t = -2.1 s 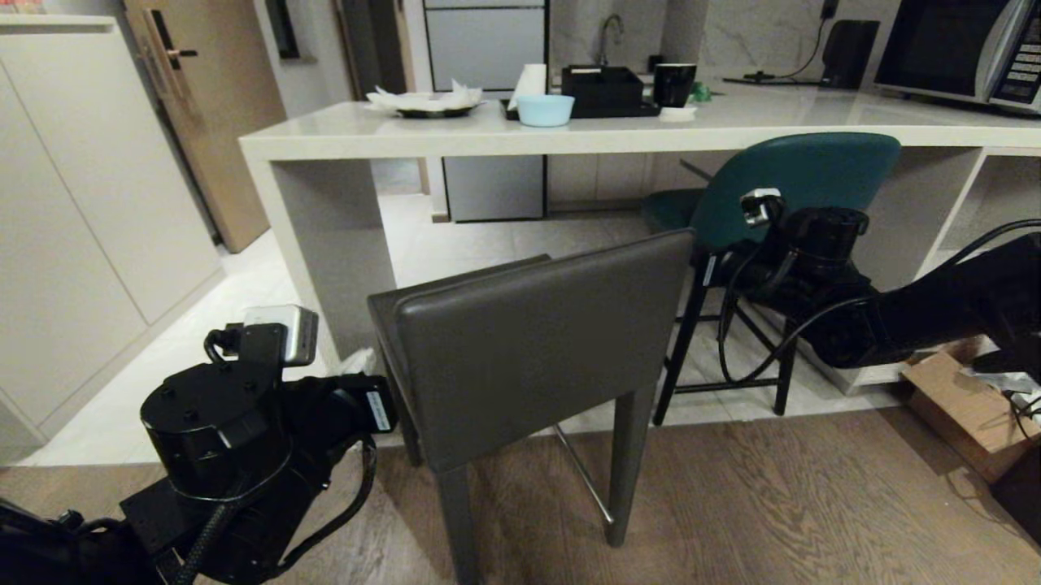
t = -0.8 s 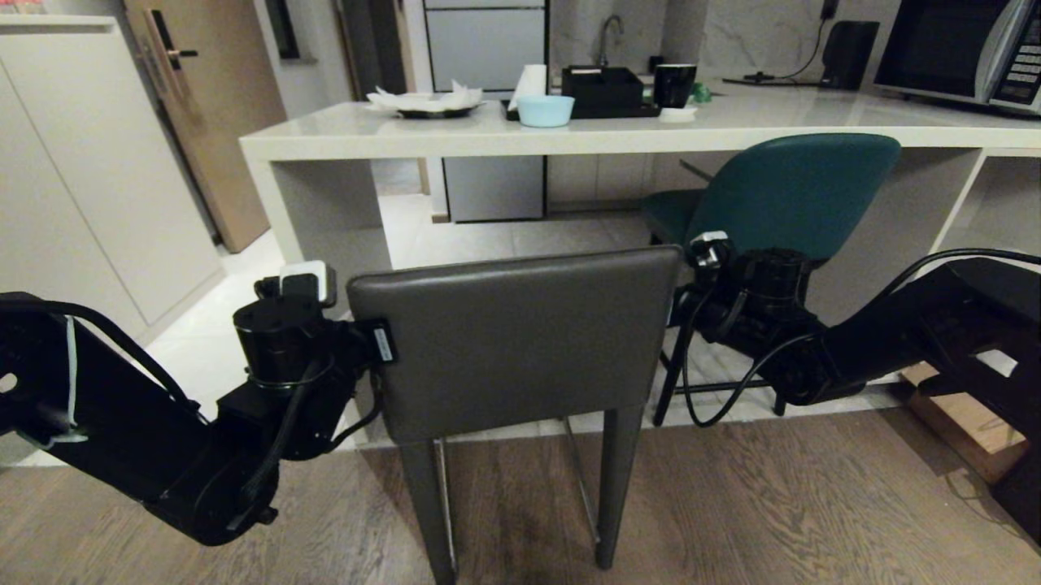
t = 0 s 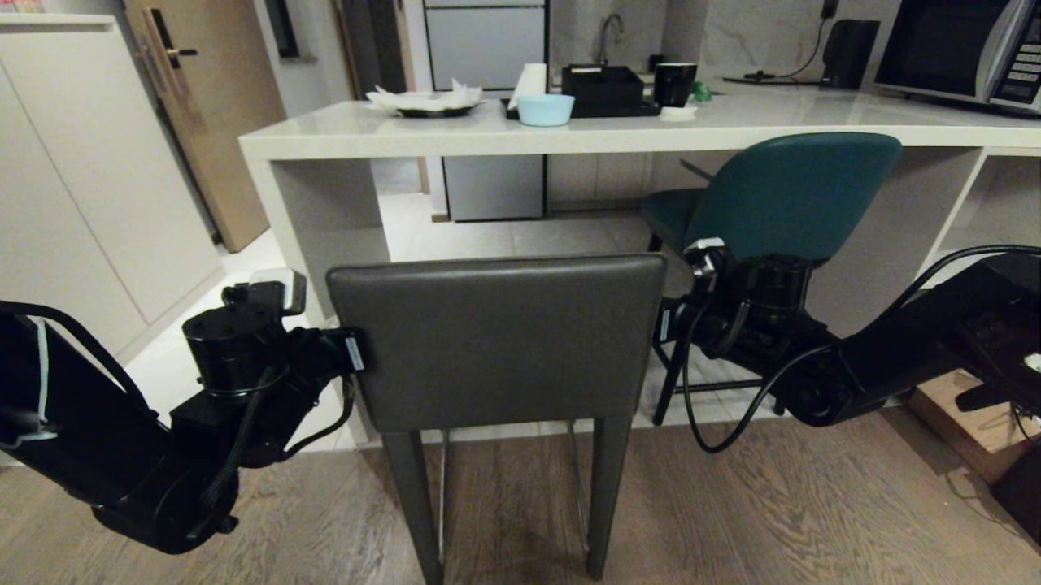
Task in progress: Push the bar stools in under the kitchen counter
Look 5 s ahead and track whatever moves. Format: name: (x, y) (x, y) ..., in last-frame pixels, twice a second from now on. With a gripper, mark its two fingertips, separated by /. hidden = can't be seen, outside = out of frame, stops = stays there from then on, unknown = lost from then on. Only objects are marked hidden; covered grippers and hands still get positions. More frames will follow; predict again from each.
robot's left gripper: (345, 310)/(348, 309) (332, 310)/(335, 310) (335, 315)/(337, 315) (342, 321)/(344, 321) (353, 326)/(356, 326) (353, 323)/(355, 324) (339, 341)/(342, 341) (266, 399)/(268, 399) (326, 384)/(328, 385) (370, 353)/(372, 354) (369, 353)/(372, 353)
robot's right gripper: (641, 288)/(642, 288) (695, 271)/(696, 271) (661, 312)/(662, 312) (623, 318)/(624, 318) stops

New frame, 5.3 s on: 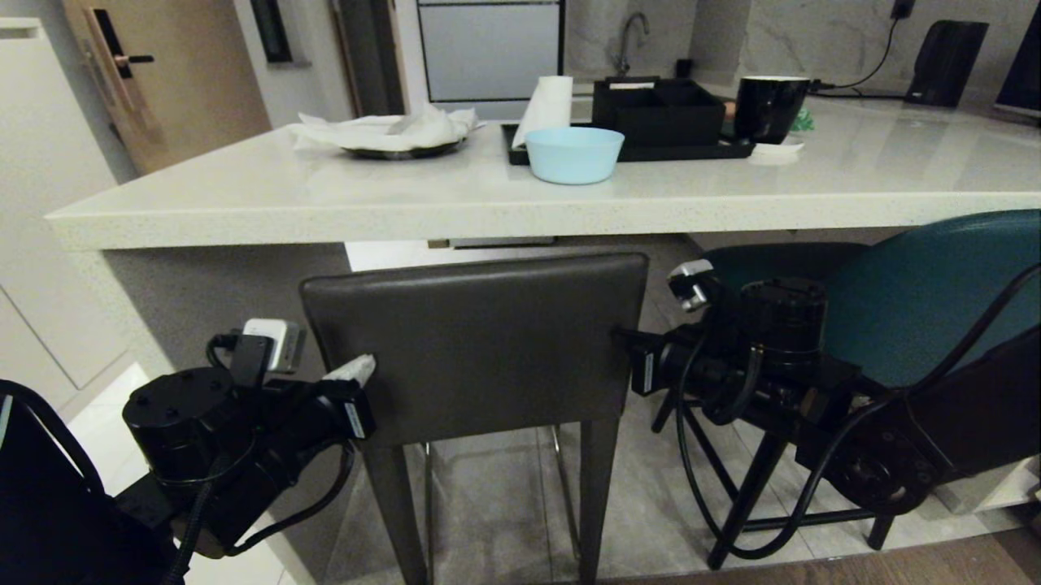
robot's left gripper: (368, 353)/(371, 353) (358, 382)/(360, 382) (273, 378)/(276, 379) (97, 317)/(101, 317) outside outside outside outside outside outside outside
robot's right gripper: (619, 321)/(620, 321) (621, 333)/(623, 333) (659, 332)/(660, 332) (854, 299)/(855, 298) outside outside outside outside stops

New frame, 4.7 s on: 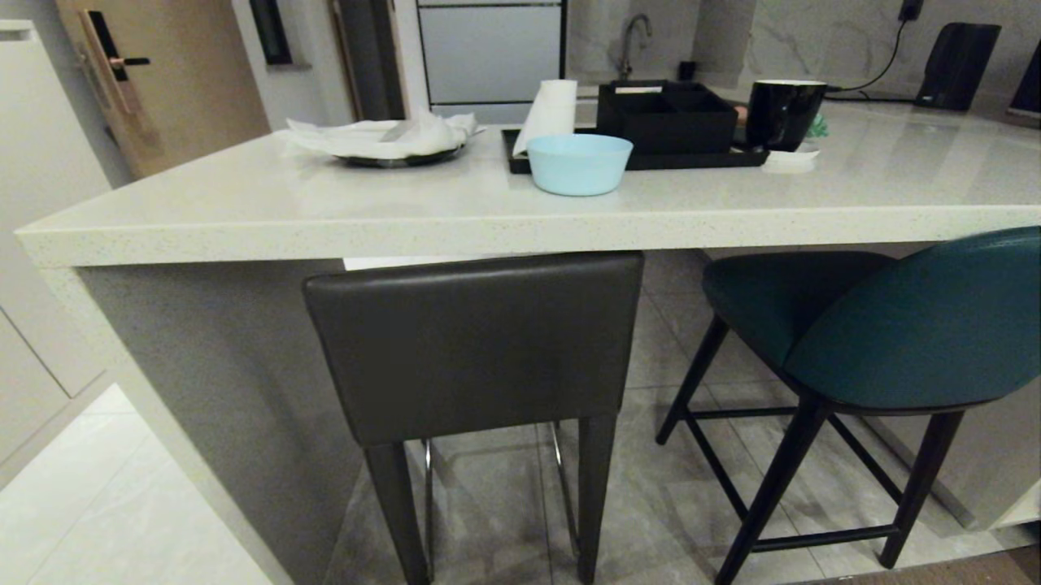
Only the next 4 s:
gray leather bar stool: (480, 392) (480, 392) (480, 392) (480, 388) (483, 365) stops

